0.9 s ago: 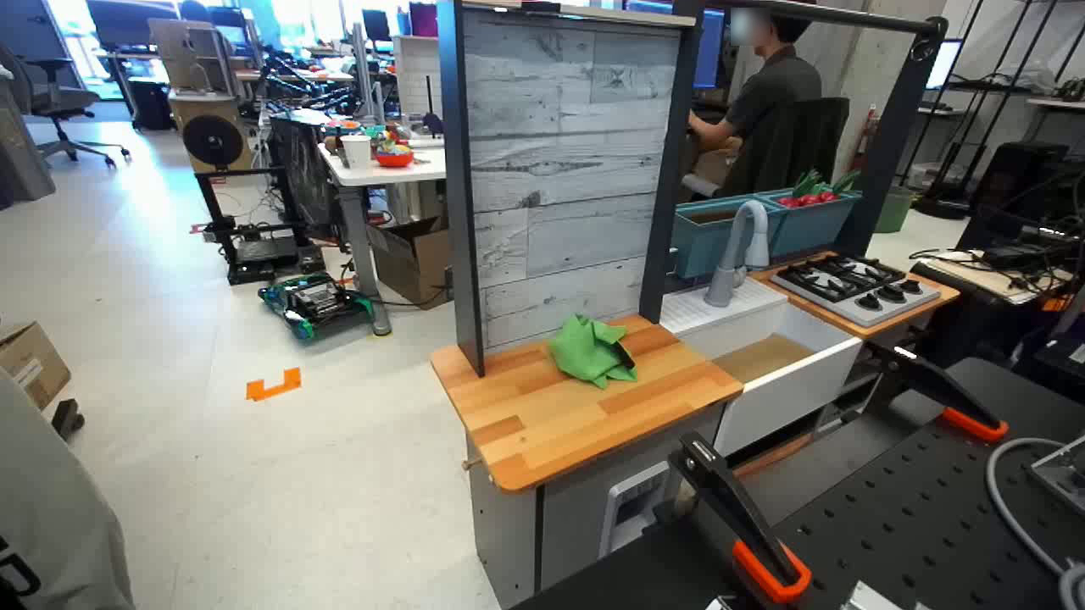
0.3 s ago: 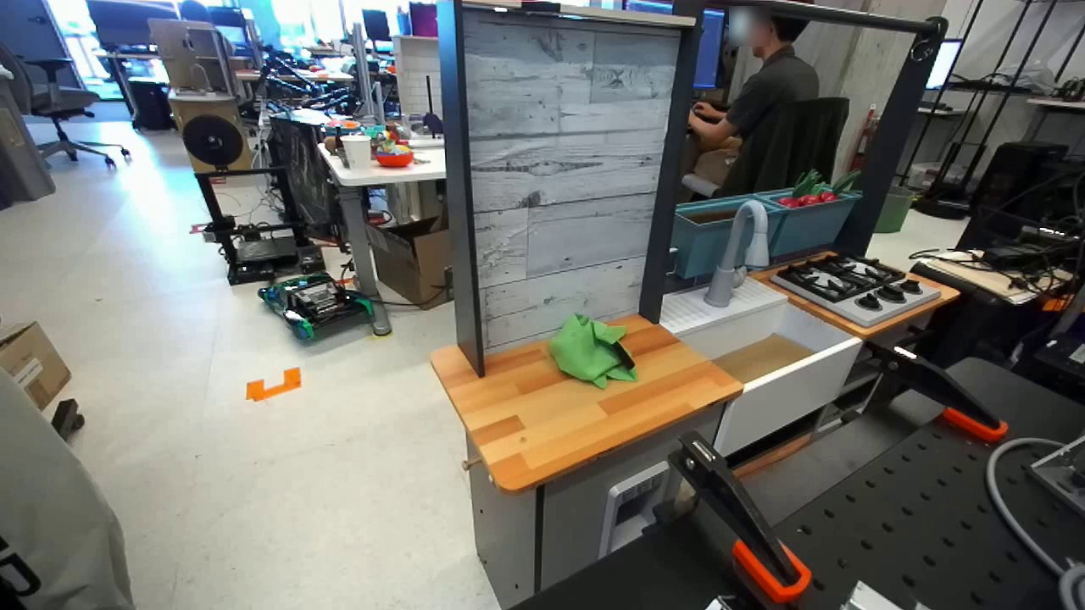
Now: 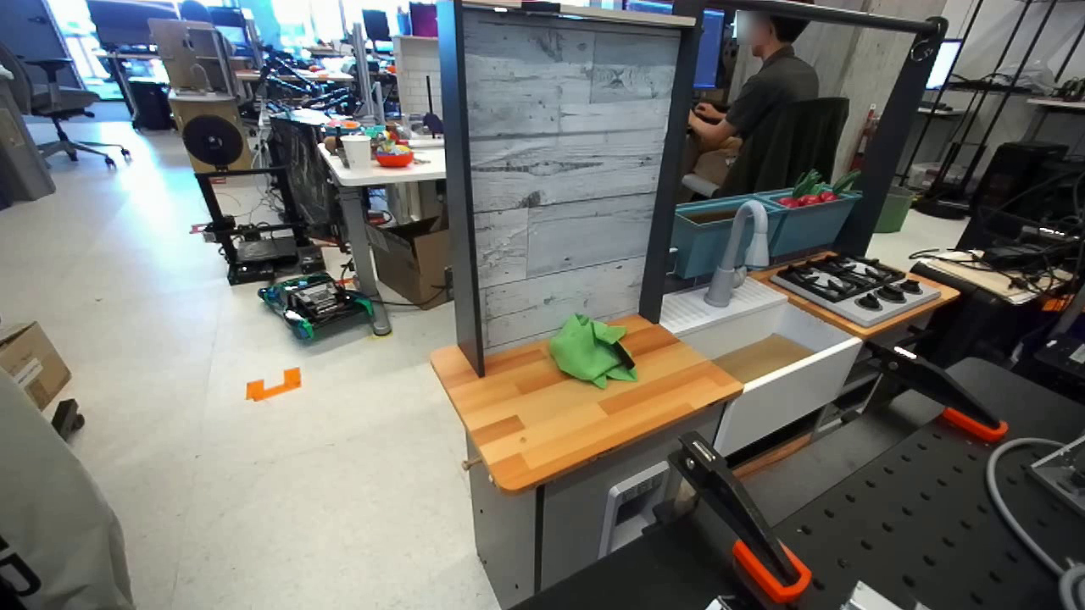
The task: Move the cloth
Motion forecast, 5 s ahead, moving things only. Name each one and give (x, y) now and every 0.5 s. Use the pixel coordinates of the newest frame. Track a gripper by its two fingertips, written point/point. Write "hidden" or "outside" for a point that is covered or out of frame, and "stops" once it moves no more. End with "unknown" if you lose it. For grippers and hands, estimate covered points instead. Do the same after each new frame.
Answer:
gripper: outside outside (707, 96)/(625, 86) (688, 205)/(619, 206) (665, 258)/(603, 262) (656, 309)/(598, 315) (649, 348)/(595, 356) (641, 361)/(588, 369) (631, 367)/(579, 376) (626, 368)/(577, 383) (608, 373)/(560, 394)

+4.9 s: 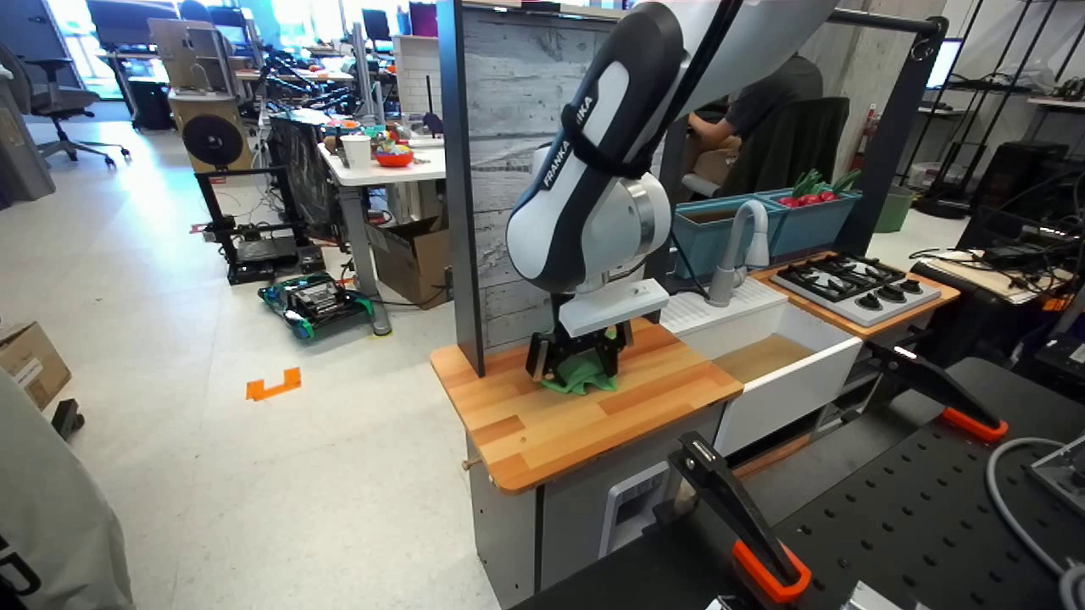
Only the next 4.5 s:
green cloth: (576, 363) (562, 371) (556, 376) (559, 377) (573, 374) (604, 363) (627, 352) (637, 346) stops
gripper: (611, 372)/(562, 392) (596, 377)/(550, 404) (589, 380)/(546, 413) (589, 385)/(547, 419) (615, 388)/(570, 418) (645, 370)/(598, 389) (676, 360)/(626, 371) (686, 361)/(636, 369) (678, 348)/(626, 357) (688, 315)/(633, 325)

